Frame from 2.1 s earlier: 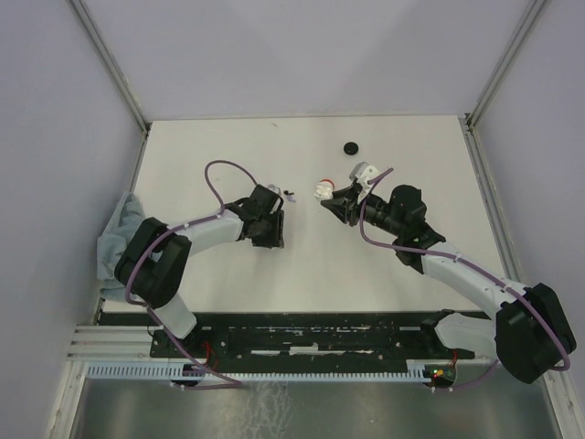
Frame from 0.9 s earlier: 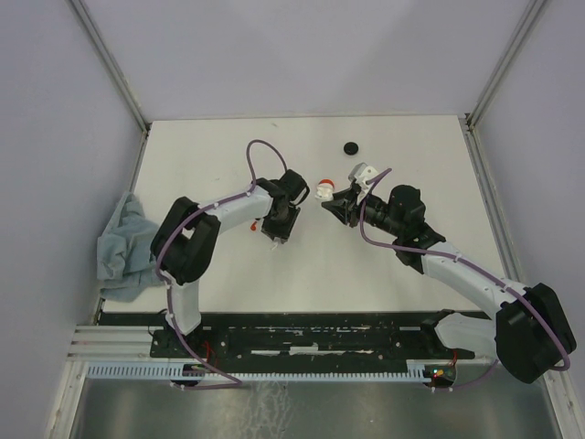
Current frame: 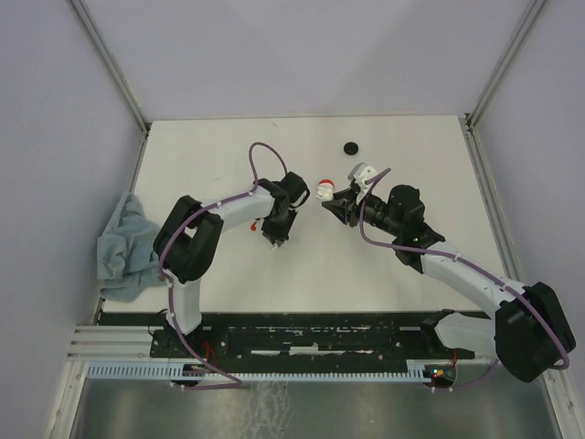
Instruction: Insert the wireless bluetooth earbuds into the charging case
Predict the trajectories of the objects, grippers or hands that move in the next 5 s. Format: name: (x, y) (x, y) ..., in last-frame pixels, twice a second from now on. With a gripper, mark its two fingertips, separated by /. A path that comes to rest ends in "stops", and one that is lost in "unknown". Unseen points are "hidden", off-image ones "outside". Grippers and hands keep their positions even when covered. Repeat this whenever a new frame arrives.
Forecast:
white charging case: (324, 191) (322, 191) (315, 182) (314, 178) (315, 175) (315, 174) (313, 174) (309, 177) (305, 182) (307, 192) (317, 208)
white earbud: (275, 243) hidden hidden (315, 173) (317, 174) (317, 175) (314, 175) (310, 179) (307, 181) hidden hidden
robot's left gripper: (274, 242)/(278, 244) (279, 207)/(283, 209) (291, 170)/(295, 171) (309, 166)/(312, 167) (313, 169)/(315, 170) (310, 168)/(315, 170) (303, 169)/(311, 171) (283, 162)/(300, 167) (299, 167)/(307, 173) (307, 170)/(307, 178) (264, 185)/(284, 187)
robot's right gripper: (324, 202)/(328, 196) (322, 202)/(326, 197) (314, 193)/(318, 187) (311, 187)/(314, 180) (311, 184)/(314, 178) (311, 184)/(314, 178) (311, 183)/(314, 177) (308, 186)/(311, 180) (303, 189)/(305, 182) (301, 194)/(303, 188) (324, 222)/(328, 219)

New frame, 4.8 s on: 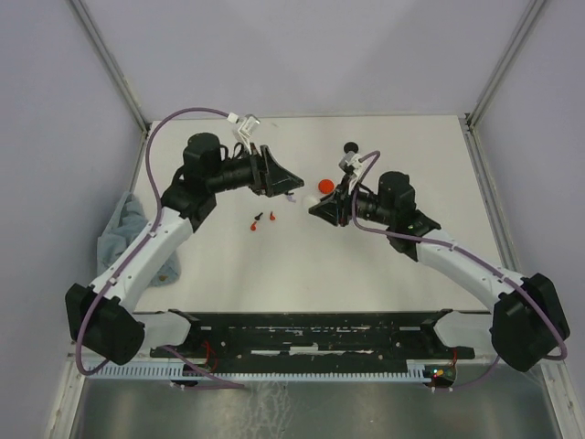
white charging case: (311, 202) (326, 219) (341, 236) (354, 250) stops
purple charging case: hidden hidden hidden (347, 211) (347, 211) hidden hidden (311, 205) (300, 198) (298, 195) (296, 192)
robot's left gripper: (290, 176)/(302, 181) (235, 205)/(260, 203) (230, 211)/(256, 209) (229, 211)/(255, 209) (234, 212)/(259, 209) (244, 213)/(268, 210) (261, 206)/(280, 202) (279, 194)/(291, 191) (291, 196)/(299, 193) (296, 195)/(299, 194) (290, 187)/(294, 189)
robot's right gripper: (311, 208)/(314, 204) (340, 252)/(346, 252) (346, 253)/(361, 255) (349, 225)/(373, 225) (340, 215)/(363, 213) (340, 213)/(356, 212) (331, 214)/(347, 210) (308, 208)/(322, 199) (294, 206)/(308, 193) (292, 206)/(306, 192) (309, 199)/(323, 178)

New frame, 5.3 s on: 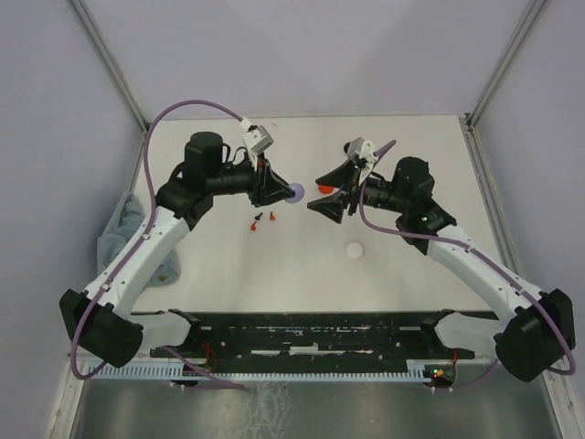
purple charging case: (295, 192) (298, 196) (299, 194) (299, 194) (298, 192) (303, 193) (315, 197) (322, 200) stops
robot's left gripper: (292, 188)/(294, 193) (296, 193)/(297, 199) (297, 191)/(298, 196) (293, 180)/(299, 198) (290, 177)/(297, 194) (285, 168)/(294, 182) (269, 170)/(288, 172) (258, 175)/(277, 171) (264, 181)/(279, 178) (266, 186)/(273, 185) (269, 187)/(272, 186)
robot's right gripper: (308, 204)/(316, 182) (300, 205)/(303, 186) (298, 203)/(298, 197) (298, 203)/(298, 197) (299, 202)/(299, 195) (301, 203)/(301, 196) (318, 211)/(321, 205) (322, 210)/(325, 204) stops

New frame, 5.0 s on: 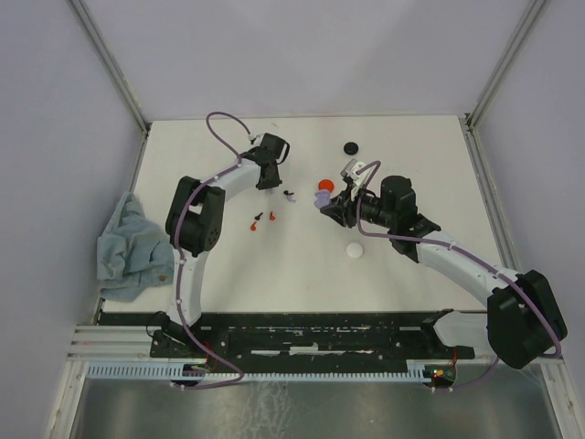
purple charging case: (322, 198) (318, 197) (315, 190) (305, 181) (304, 177) (305, 174) (306, 173) (307, 173) (309, 171) (317, 170) (333, 182)
purple earbud: (271, 189) (272, 190) (275, 176) (291, 173) (296, 171) (298, 170) (300, 169) (302, 170) (308, 174) (315, 174) (331, 186)
robot's left gripper: (268, 187)/(272, 186) (267, 187)/(270, 187) (270, 166)/(273, 166) (284, 165)/(287, 165) (293, 167)/(297, 168) (293, 163)/(296, 164) (296, 161)/(300, 162) (298, 164)/(302, 165) (299, 168)/(307, 171) (282, 170)/(303, 174) (270, 172)/(292, 172)
robot's right gripper: (322, 209)/(326, 203) (318, 208)/(322, 202) (314, 202)/(317, 196) (302, 193)/(305, 186) (301, 186)/(305, 179) (301, 184)/(305, 177) (302, 183)/(306, 176) (304, 183)/(308, 176) (304, 181)/(309, 174) (314, 180)/(319, 174) (331, 192)/(336, 187)

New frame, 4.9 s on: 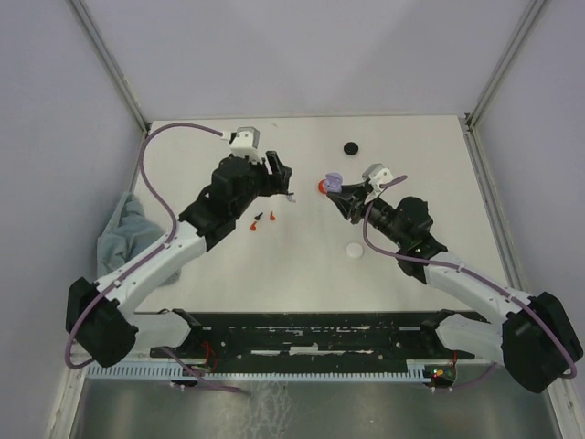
purple charging case: (333, 182) (337, 187) (340, 187) (342, 187) (342, 187) (341, 187) (340, 188) (339, 190) (337, 189) (329, 180) (318, 171)
purple earbud: (331, 186) (335, 190) (339, 190) (340, 190) (340, 190) (339, 191) (338, 192) (337, 193) (335, 193) (327, 184) (316, 175)
purple earbud: (291, 198) (291, 198) hidden hidden hidden (282, 214) (284, 216) (284, 217) (280, 218) hidden (301, 164)
robot's left gripper: (268, 169)/(290, 169) (279, 185)/(298, 184) (283, 199)/(297, 199) (284, 197)/(295, 197) (284, 201)/(288, 202) (284, 215)/(287, 217) (280, 217)/(289, 220) (282, 215)/(289, 217) (282, 217)/(284, 217) (281, 177)/(284, 177) (297, 152)/(299, 153)
robot's right gripper: (329, 191)/(335, 186) (335, 196)/(340, 191) (338, 195)/(344, 191) (339, 195)/(345, 191) (338, 196)/(344, 191) (337, 198)/(342, 193) (337, 198)/(342, 193) (337, 200)/(342, 195) (336, 201)/(341, 196) (327, 191)/(332, 185) (315, 181)/(320, 175)

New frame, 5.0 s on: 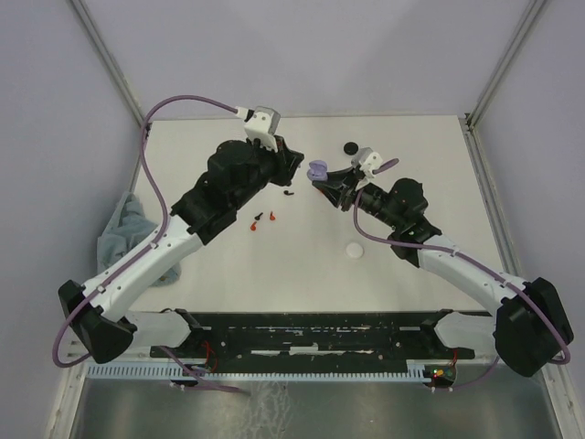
purple charging case: (317, 170) (316, 165) (316, 164) (315, 165) (314, 165) (316, 162) (315, 163) (309, 171) (306, 176) (320, 188) (357, 205)
purple earbud: (301, 164) (317, 165) (317, 165) (317, 166) (315, 170) (319, 166) hidden (312, 175) hidden hidden hidden
robot's left gripper: (298, 153)/(301, 154) (313, 158)/(316, 160) (313, 155)/(316, 156) (315, 160)/(318, 161) (314, 168)/(316, 170) (315, 166)/(331, 172) (301, 154)/(323, 159) (291, 154)/(306, 160) (305, 166)/(311, 171) (308, 172)/(310, 179) (264, 187)/(283, 188)
robot's right gripper: (314, 181)/(319, 175) (312, 175)/(316, 169) (312, 174)/(316, 167) (311, 175)/(315, 169) (310, 175)/(315, 168) (312, 172)/(316, 166) (311, 172)/(316, 166) (306, 181)/(310, 174) (301, 184)/(304, 177) (306, 195)/(309, 190) (354, 208)/(359, 207)

